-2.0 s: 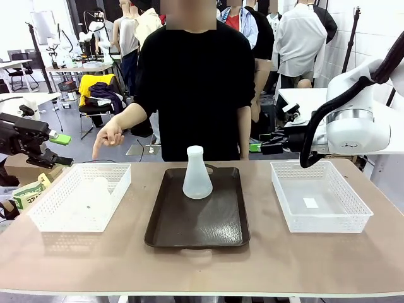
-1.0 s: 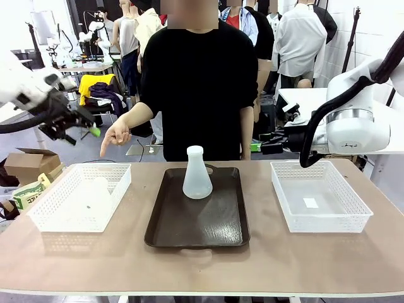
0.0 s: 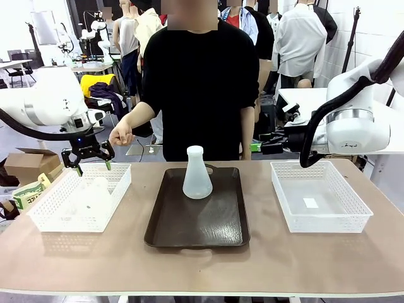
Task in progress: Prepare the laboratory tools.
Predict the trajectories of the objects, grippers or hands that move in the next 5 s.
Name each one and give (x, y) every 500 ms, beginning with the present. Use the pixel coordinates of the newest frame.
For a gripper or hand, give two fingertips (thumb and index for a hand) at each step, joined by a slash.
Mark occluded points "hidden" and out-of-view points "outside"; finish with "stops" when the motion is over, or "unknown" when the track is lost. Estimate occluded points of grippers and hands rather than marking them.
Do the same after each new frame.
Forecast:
translucent white conical flask: (93, 198) (93, 198) (93, 198) (93, 198) (92, 198) (92, 198) (92, 198) (92, 198) (92, 197) (91, 195) (85, 185)
left gripper: (110, 169)/(81, 175) (110, 175)/(82, 181) (112, 178)/(85, 184) (113, 182)/(86, 187) (107, 187)/(89, 189) (106, 188)/(90, 189) (106, 188)/(90, 189) (106, 188)/(90, 189) (106, 188)/(90, 189) (105, 185)/(88, 186) (99, 173)/(82, 175)
hand on the left: (124, 141)/(110, 148) (126, 142)/(110, 151) (127, 143)/(112, 154) (131, 142)/(115, 155) (158, 140)/(147, 147) (163, 156)/(156, 165) (162, 161)/(157, 172) (162, 162)/(157, 173) stops

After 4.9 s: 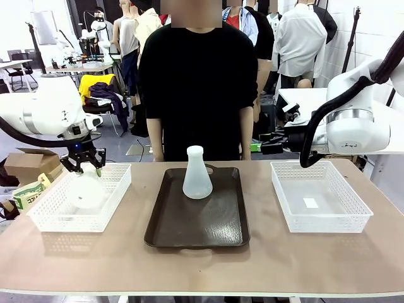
translucent white conical flask: (87, 187) (76, 177) (72, 175) (71, 175) (71, 175) (74, 173) (90, 167) (123, 164) (145, 162) (146, 166) (168, 179)
left gripper: (100, 176)/(83, 177) (95, 163)/(79, 163) (94, 160)/(77, 160) (94, 159)/(78, 159) (95, 160)/(78, 160) (99, 158)/(84, 157) (122, 150)/(110, 146) (150, 144)/(142, 137) (167, 136)/(162, 131) (168, 141)/(164, 135) (188, 155)/(185, 149)
hand on the left: (163, 162)/(160, 173) (163, 162)/(160, 173) (162, 162)/(159, 173) (162, 162)/(158, 173) (164, 161)/(160, 173) (167, 161)/(164, 172) (174, 160)/(170, 171) (178, 159)/(174, 170) stops
hand on the right: (242, 161)/(245, 172) (242, 160)/(246, 170) (234, 137)/(234, 143) (223, 132)/(227, 145) (217, 144)/(221, 166) (219, 146)/(221, 170) (220, 142)/(220, 167) (219, 141)/(220, 165) (220, 140)/(220, 164) stops

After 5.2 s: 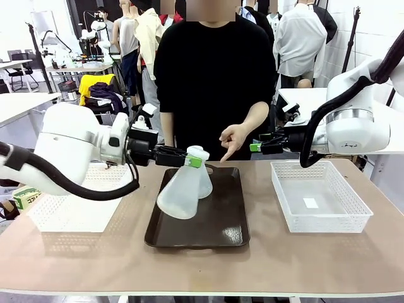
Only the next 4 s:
translucent white conical flask: (183, 186) (188, 190) (193, 193) (197, 196) (198, 198) stops
left gripper: (201, 163)/(199, 157) (203, 169)/(201, 162) (205, 174)/(203, 167) (206, 180)/(204, 171) (205, 189)/(203, 173) (203, 198)/(202, 174) stops
hand on the right: (220, 139)/(221, 162) (222, 138)/(223, 161) (224, 136)/(224, 159) (228, 137)/(229, 159) (242, 147)/(244, 163) (256, 157)/(260, 167) (255, 158)/(259, 168) outside outside

